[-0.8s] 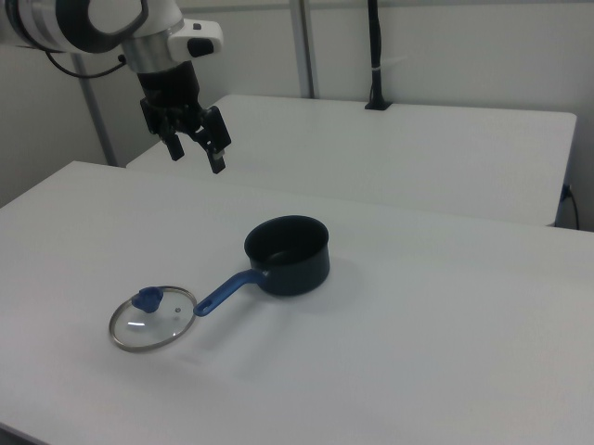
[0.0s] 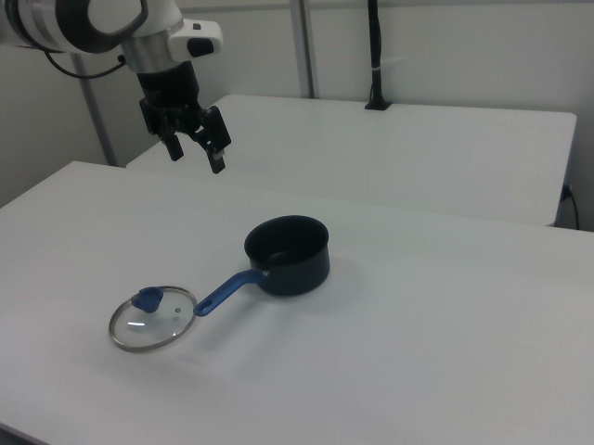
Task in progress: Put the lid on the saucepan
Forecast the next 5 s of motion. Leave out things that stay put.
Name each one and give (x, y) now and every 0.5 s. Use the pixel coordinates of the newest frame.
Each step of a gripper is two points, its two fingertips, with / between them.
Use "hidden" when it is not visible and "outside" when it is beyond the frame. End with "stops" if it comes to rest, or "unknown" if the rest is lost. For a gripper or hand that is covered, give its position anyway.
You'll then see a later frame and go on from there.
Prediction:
glass lid with blue knob: (153, 317) (153, 317) (153, 317) (153, 317) (151, 317) (154, 299) (161, 265) (168, 232) (224, 229) (281, 227) (281, 231)
gripper: (217, 169)/(179, 159) (190, 201)/(143, 198) (138, 251)/(100, 246) (156, 283)/(119, 278) (162, 300)/(125, 296) (153, 309)/(131, 306) (153, 293)/(131, 290) (172, 226)/(150, 223) (264, 212)/(245, 205) (286, 223)/(270, 214) (285, 232)/(269, 223)

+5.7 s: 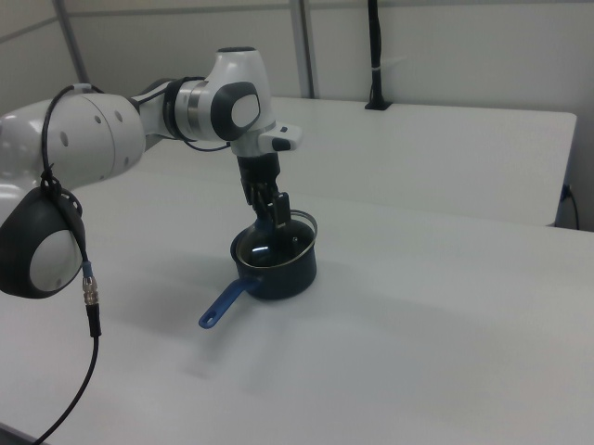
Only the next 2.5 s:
gripper: (278, 237)/(264, 228) (273, 244)/(257, 230) (271, 240)/(253, 222) (248, 200)/(231, 182) (171, 176)/(148, 161) (200, 162)/(164, 152)

